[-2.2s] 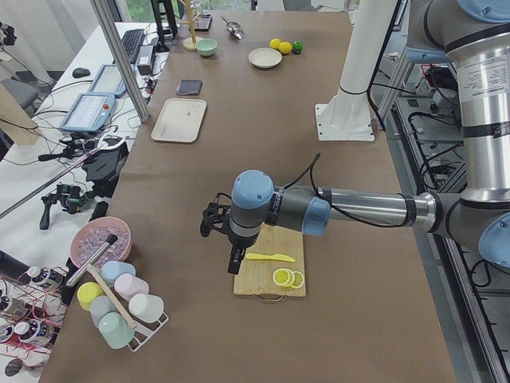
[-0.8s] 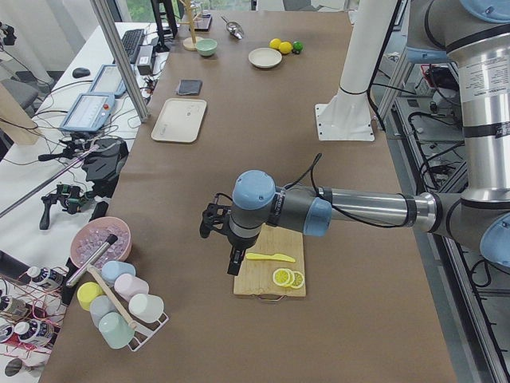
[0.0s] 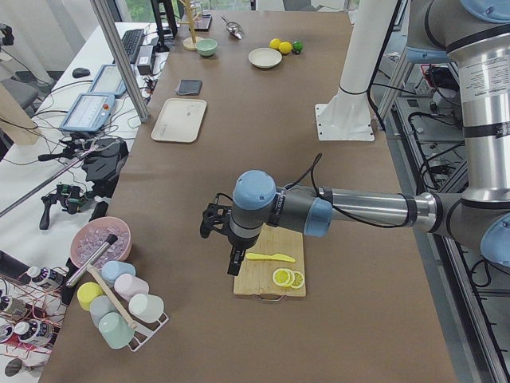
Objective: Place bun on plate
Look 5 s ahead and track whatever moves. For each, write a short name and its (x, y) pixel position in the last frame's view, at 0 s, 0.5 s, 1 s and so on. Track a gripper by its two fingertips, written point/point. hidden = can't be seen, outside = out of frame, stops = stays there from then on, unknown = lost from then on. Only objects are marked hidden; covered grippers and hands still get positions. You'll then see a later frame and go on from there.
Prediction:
round cream plate: (265, 57) (265, 57) (265, 57) (265, 57) (265, 57) (261, 57) (252, 57) (243, 57) (241, 67) (242, 82) (244, 102)
robot's left gripper: (233, 271)/(241, 243) (233, 271)/(241, 243) (233, 271)/(241, 244) (233, 273)/(241, 245) (233, 274)/(241, 246) (233, 274)/(241, 246) (232, 273)/(240, 245) (232, 272)/(240, 244) (229, 268)/(237, 240) (225, 249)/(230, 222) (231, 233)/(233, 208)
robot's right gripper: (252, 10)/(253, 4) (249, 21)/(248, 15) (249, 35)/(247, 30) (253, 47)/(250, 42) (258, 54)/(255, 49) (260, 56)/(258, 53) (257, 53)/(257, 53) (245, 51)/(245, 50) (242, 65)/(242, 64) (248, 87)/(248, 87) (253, 101)/(253, 101)

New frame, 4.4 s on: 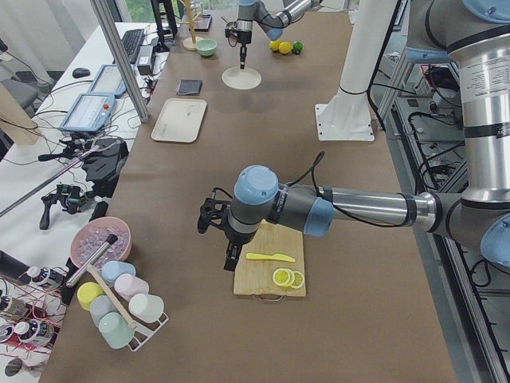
round cream plate: (241, 77) (243, 97) (245, 117) (245, 121) stops
pale bun: hidden hidden (259, 218) (259, 218) (259, 218) (259, 218) (259, 218) (259, 218) (259, 218) (259, 217) (255, 208)
robot's left gripper: (225, 256)/(230, 228) (230, 236)/(232, 210) (233, 229)/(235, 205) (232, 224)/(234, 199) (239, 218)/(240, 195) (253, 221)/(254, 200) (258, 224)/(260, 204) (258, 224)/(261, 205) (258, 225)/(262, 208) (258, 223)/(260, 212) (259, 218)/(259, 215)
robot's right gripper: (247, 82)/(247, 82) (252, 99)/(252, 99) (249, 107)/(249, 107) (247, 110)/(247, 109) (240, 99)/(243, 94) (238, 86)/(241, 80) (239, 76)/(240, 70) (238, 71)/(239, 65) (237, 70)/(238, 64) (237, 68)/(238, 62) (234, 64)/(237, 57)

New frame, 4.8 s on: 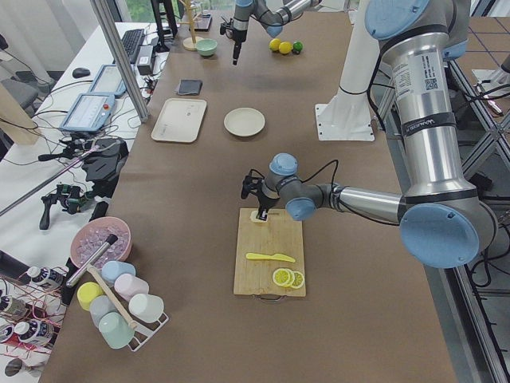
pale bun: (259, 216) (249, 196) (239, 176) (233, 153) (241, 121) (241, 119) (241, 121) (241, 122) (241, 122) (241, 122) hidden
robot's left gripper: (258, 220)/(259, 215) (256, 213)/(256, 211) (241, 187)/(242, 185) (229, 150)/(230, 148) (239, 121)/(239, 120) (242, 118)/(242, 117) (242, 122)/(242, 120) (247, 125)/(247, 118) (245, 119)/(246, 111) (224, 131)/(225, 117) (191, 166)/(194, 148)
robot's right gripper: (236, 66)/(238, 60) (233, 60)/(236, 54) (235, 51)/(237, 44) (240, 28)/(240, 21) (246, 13)/(245, 6) (247, 10)/(248, 4) stops

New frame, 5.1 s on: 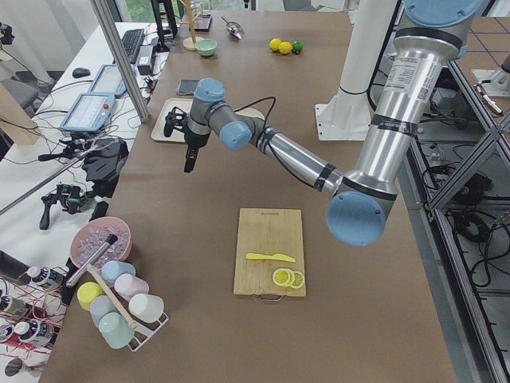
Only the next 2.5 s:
robot's left gripper: (188, 170)/(192, 152) (174, 223)/(183, 200) (195, 260)/(202, 233) (203, 269)/(209, 240) stops

